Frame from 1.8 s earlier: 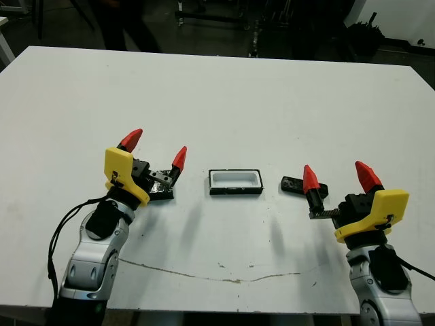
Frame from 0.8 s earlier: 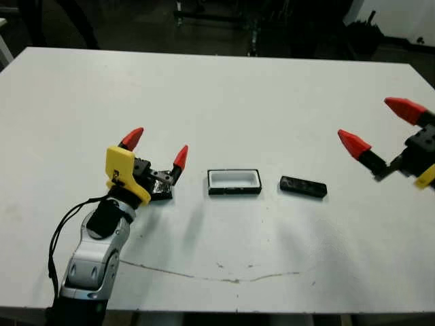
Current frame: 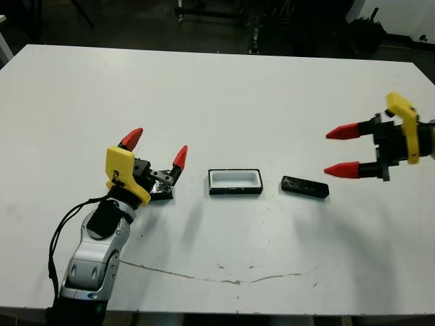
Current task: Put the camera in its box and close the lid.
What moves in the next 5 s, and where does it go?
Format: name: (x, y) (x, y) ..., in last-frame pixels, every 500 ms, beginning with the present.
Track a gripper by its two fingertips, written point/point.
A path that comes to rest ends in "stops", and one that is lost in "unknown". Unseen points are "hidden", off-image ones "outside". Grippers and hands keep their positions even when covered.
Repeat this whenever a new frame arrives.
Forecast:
slim black camera: (305, 187) (305, 187) (305, 187) (305, 187) (305, 187) (305, 187) (305, 186) (307, 182) (301, 171) (282, 153) (263, 135)
right gripper: (324, 170)/(326, 137) (315, 177)/(316, 144) (307, 185)/(307, 151) (299, 192)/(298, 158) (298, 198)/(298, 166) (297, 203)/(299, 172) (295, 197)/(299, 171) (295, 186)/(299, 170) (290, 174)/(294, 162) (272, 157)/(275, 144) (253, 139)/(257, 126)

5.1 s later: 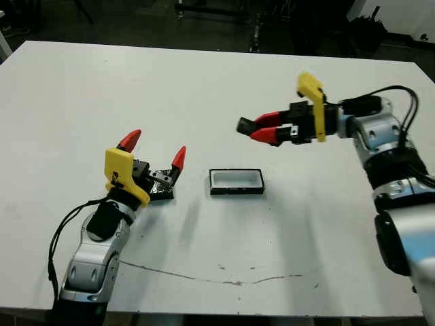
slim black camera: (260, 132) (248, 146) (237, 159) (229, 170) (227, 174) (231, 175) (235, 176) (237, 177) (239, 177) (236, 179) (236, 180)
right gripper: (249, 136)/(253, 122) (238, 150)/(241, 137) (227, 164)/(229, 151) (219, 175)/(221, 162) (218, 179)/(219, 166) (222, 181)/(223, 167) (226, 182)/(226, 168) (229, 182)/(229, 169) (231, 183)/(231, 169) (243, 184)/(242, 163) (250, 184)/(252, 152)

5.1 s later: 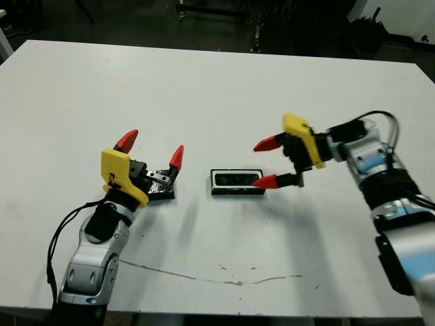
left gripper: (137, 130)/(183, 145) (138, 130)/(184, 146) (138, 129)/(183, 146) (134, 125)/(178, 145) (135, 121)/(166, 150) (142, 120)/(145, 162) (158, 138)/(156, 179) (160, 150)/(156, 190) (153, 159)/(150, 196) (149, 163)/(146, 200) (146, 166)/(144, 202)
right gripper: (251, 184)/(254, 149) (287, 168)/(313, 147) (313, 180)/(336, 172) (326, 183)/(337, 181) (332, 184)/(336, 182) (331, 184)/(335, 183) (331, 184)/(335, 183) (329, 185)/(333, 183) stops

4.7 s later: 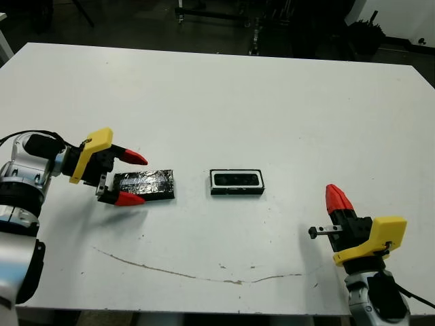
glossy black box lid: (142, 187) (142, 187) (142, 186) (144, 183) (145, 178) (176, 167) (210, 167) (213, 172) (210, 168) (206, 164) (212, 171)
left gripper: (148, 164)/(145, 201) (146, 167)/(143, 203) (143, 170)/(142, 203) (138, 172)/(142, 195) (138, 167)/(143, 190) (168, 156)/(173, 180) (202, 156)/(205, 180) (206, 161)/(209, 184) (202, 157)/(206, 180) (198, 154)/(203, 176) (203, 160)/(207, 183)
right gripper: (328, 185)/(332, 184) (327, 185)/(331, 184) (327, 185)/(331, 184) (327, 186)/(331, 184) (326, 186)/(330, 185) (324, 187)/(328, 186) (322, 188)/(326, 187) stops

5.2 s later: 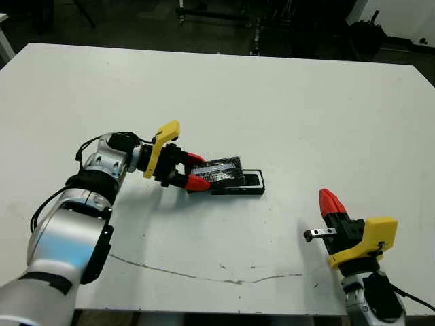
glossy black box lid: (215, 175) (216, 175) (222, 177) (229, 178) (238, 179) (243, 180) (241, 181) (239, 182) stops
left gripper: (206, 163)/(210, 186) (207, 164)/(213, 187) (214, 166)/(219, 190) (221, 166)/(226, 192) (229, 166)/(235, 193) (238, 167)/(242, 195) (244, 167)/(246, 198) (246, 163)/(247, 195) (232, 141)/(241, 170) (218, 119)/(234, 145) (215, 113)/(233, 134)

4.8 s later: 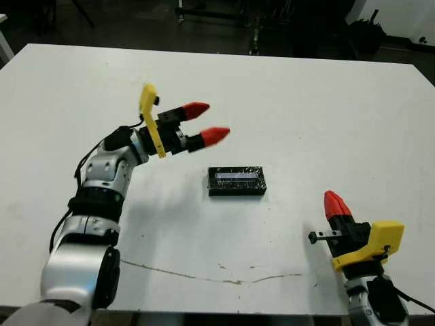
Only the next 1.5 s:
left gripper: (209, 105)/(230, 130) (223, 124)/(238, 141) (237, 142)/(246, 152) (251, 161)/(254, 163)

